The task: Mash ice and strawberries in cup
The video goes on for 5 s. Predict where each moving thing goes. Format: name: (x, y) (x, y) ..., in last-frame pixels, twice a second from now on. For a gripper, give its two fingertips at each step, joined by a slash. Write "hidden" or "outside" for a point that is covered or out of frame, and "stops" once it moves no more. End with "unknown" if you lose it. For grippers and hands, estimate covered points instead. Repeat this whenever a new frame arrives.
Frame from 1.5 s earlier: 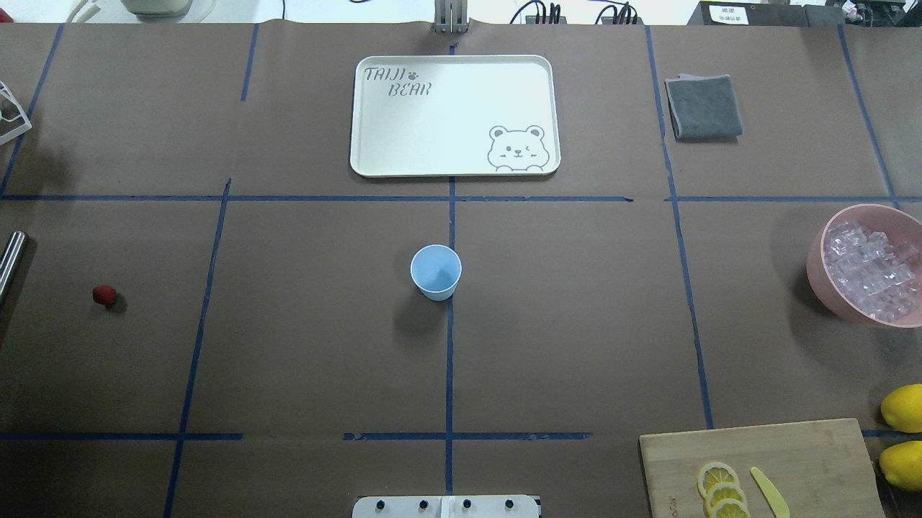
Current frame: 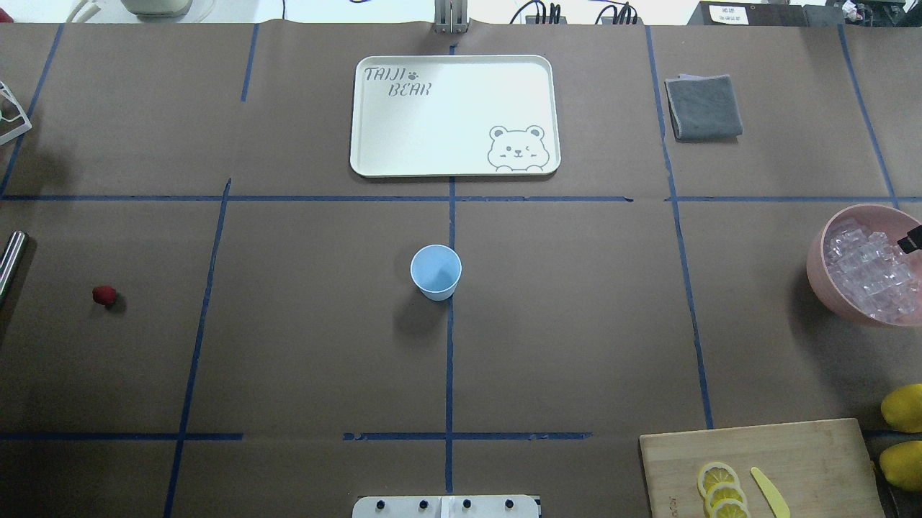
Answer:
clear ice cube 1: (896, 282) (896, 282) (896, 282) (896, 282) (896, 282) (898, 277) (905, 255) (912, 234) (899, 200) (765, 207) (544, 227)
robot's right gripper: (902, 247)/outside (897, 261)/outside (896, 270)/(921, 259) (893, 276)/(918, 265) (891, 281)/(915, 269) (892, 280)/(914, 271) (897, 275)/(908, 270) outside (888, 191)/(902, 186) (714, 178)/(729, 176) (530, 222)/(545, 223)

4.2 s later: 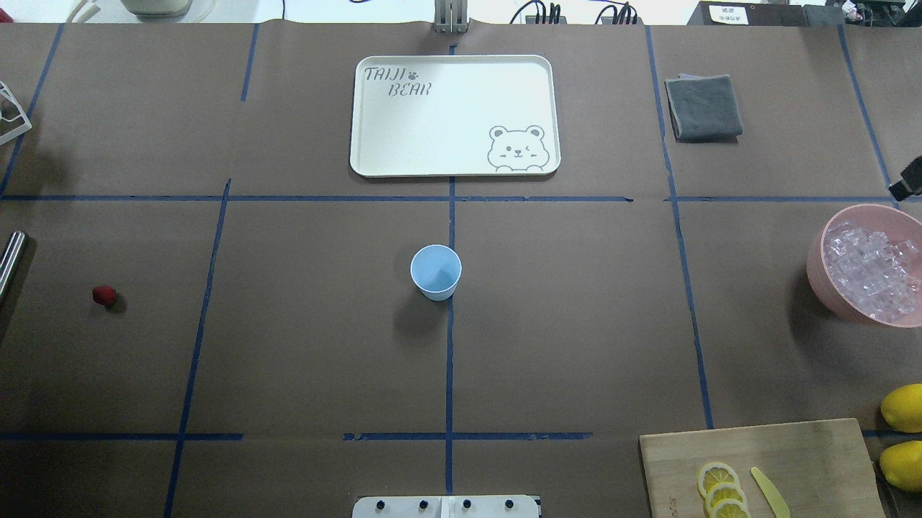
clear ice cube 1: (895, 196) (674, 215) (507, 235) (460, 250) (434, 260) (435, 267) (436, 274) stops
robot's right gripper: (833, 172)/(847, 168) (631, 198)/(647, 198) (487, 235)/(501, 235) (441, 249)/(455, 249) (425, 254)/(439, 254) (415, 256)/(452, 256) (411, 246)/(471, 247) (534, 199)/(596, 198) (710, 203)/(771, 192) (846, 233)/(903, 218) (871, 257)/outside

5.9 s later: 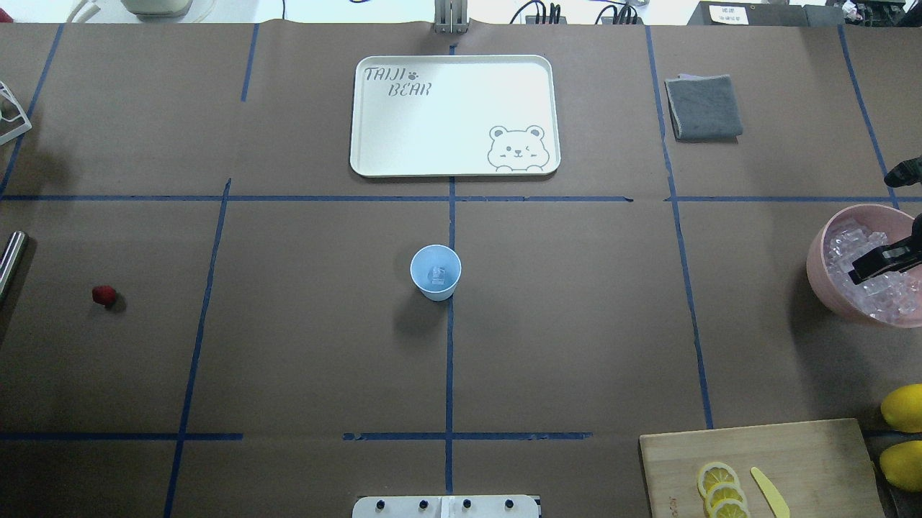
clear ice cube 2: (863, 295) (863, 295) (863, 295) (863, 295) (863, 295) (863, 295) (865, 293) (867, 280) (869, 257) (871, 234) (784, 227)
robot's right gripper: (853, 278)/(897, 267) (857, 285)/(891, 275) (855, 294)/(886, 285) (856, 298)/(886, 289) (856, 297)/(885, 288) (855, 294)/(884, 286) (856, 294)/(884, 286) (870, 286)/(884, 282) (885, 266)/(900, 262) (847, 223)/(863, 219) (680, 220)/(696, 218)

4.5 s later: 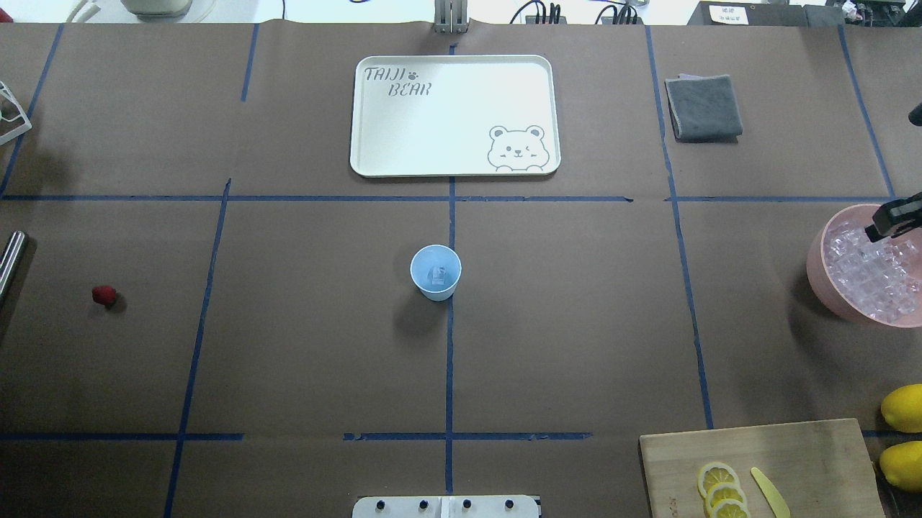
clear ice cube 2: (872, 235) (794, 226) (522, 251) (441, 252) (427, 253) (437, 275) stops
robot's right gripper: (850, 224)/(866, 221) (686, 219)/(702, 217) (505, 251)/(521, 251) (430, 248)/(446, 248) (422, 254)/(438, 253) (414, 264)/(454, 263) (425, 230)/(487, 231) (563, 183)/(628, 180) (757, 178)/(821, 166) (846, 217)/(902, 200) (864, 240)/(917, 225)

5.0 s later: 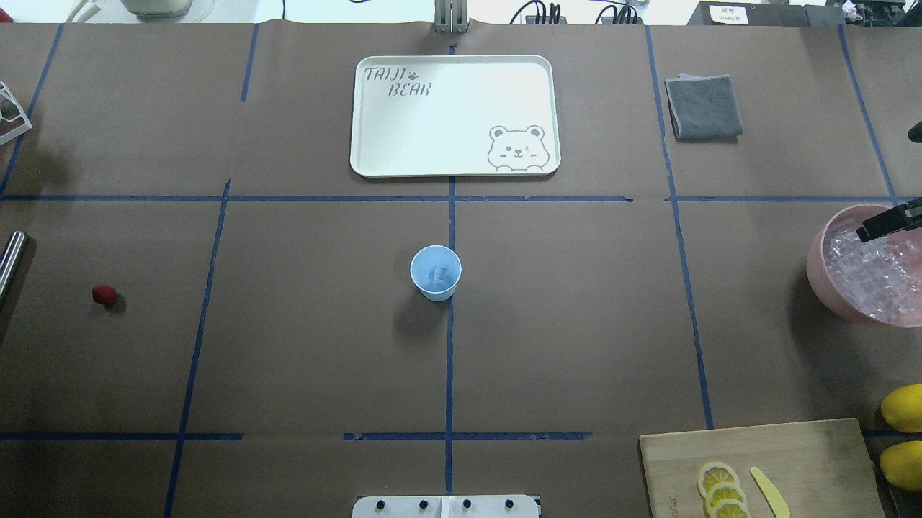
clear ice cube 3: (857, 262) (857, 262) (857, 262) (857, 262) (857, 262) (857, 262) (867, 253) (876, 240) (825, 219) (696, 204) (548, 240)
robot's right gripper: (865, 241)/(918, 227) (866, 250)/(918, 237) (856, 259)/(904, 246) (849, 263)/(890, 251) (852, 261)/(883, 252) (855, 260)/(879, 253) (863, 256)/(875, 253) (880, 238)/(893, 235) (840, 198)/(854, 195) (693, 202)/(707, 200) (540, 236)/(554, 235)

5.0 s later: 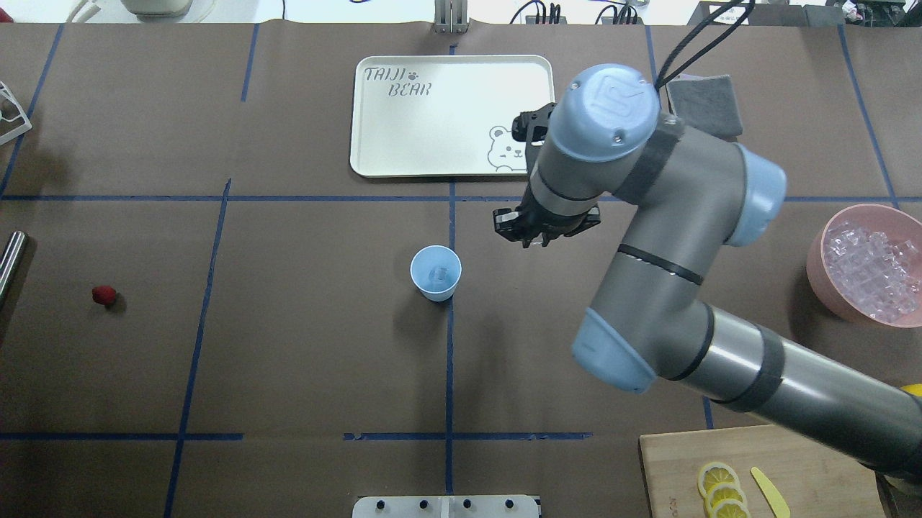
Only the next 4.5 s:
clear ice cube 3: (534, 243) (475, 261) (450, 276) (442, 278) (435, 276) stops
robot's left gripper: outside outside outside outside outside outside outside outside outside outside/(16, 232)
robot's right gripper: (529, 239)/(543, 238) (458, 261)/(472, 260) (445, 270)/(459, 269) (433, 272)/(447, 271) (426, 271)/(441, 270) (408, 270)/(458, 267) (402, 261)/(461, 257) (446, 205)/(508, 201) (560, 157)/(623, 148) (654, 135)/(717, 125)

